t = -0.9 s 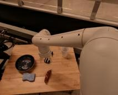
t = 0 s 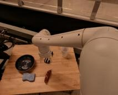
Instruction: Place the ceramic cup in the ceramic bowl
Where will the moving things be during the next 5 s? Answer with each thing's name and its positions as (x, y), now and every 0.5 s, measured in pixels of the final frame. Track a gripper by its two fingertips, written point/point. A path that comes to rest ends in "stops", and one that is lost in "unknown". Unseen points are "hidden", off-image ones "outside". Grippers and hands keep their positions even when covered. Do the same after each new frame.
robot's right gripper: (41, 62)/(52, 60) (41, 62)/(52, 60) (41, 62)/(52, 60) (42, 60)/(54, 59) (49, 52)/(61, 53) (51, 52)/(62, 53) (53, 52)/(64, 53) (55, 52)/(65, 53) (56, 52)/(66, 53) (56, 51)/(66, 53) (56, 52)/(65, 54)

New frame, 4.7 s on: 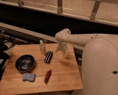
translucent white cup: (65, 52) hidden hidden hidden hidden hidden hidden hidden hidden hidden (56, 50)
robot's right gripper: (56, 53)/(65, 54) (56, 50)/(67, 52) (62, 43)/(73, 47) (67, 43)/(78, 48) (65, 45)/(76, 50) (66, 48)/(74, 51) (69, 50)/(71, 51) (67, 48)/(68, 48) (62, 47)/(63, 47) (58, 47)/(59, 47) (58, 48)/(58, 48)

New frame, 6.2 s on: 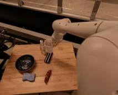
translucent white cup: (49, 46) (44, 49) (41, 49) (35, 50) (31, 50) (28, 50) (24, 53) (23, 55) (23, 58) (23, 60) (23, 61)
robot's right gripper: (54, 46)/(55, 46) (49, 48)/(50, 48) (46, 48)/(47, 48) (40, 49)/(41, 49) (36, 49)/(37, 49) (33, 48)/(34, 48) (28, 51)/(29, 51) (27, 53)/(28, 53) (27, 56)/(28, 55) (27, 58)/(28, 58) (28, 59)/(29, 59)

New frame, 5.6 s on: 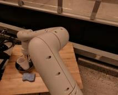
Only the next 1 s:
robot's right gripper: (27, 60)/(28, 60) (25, 62)/(30, 61) (21, 62)/(33, 60)

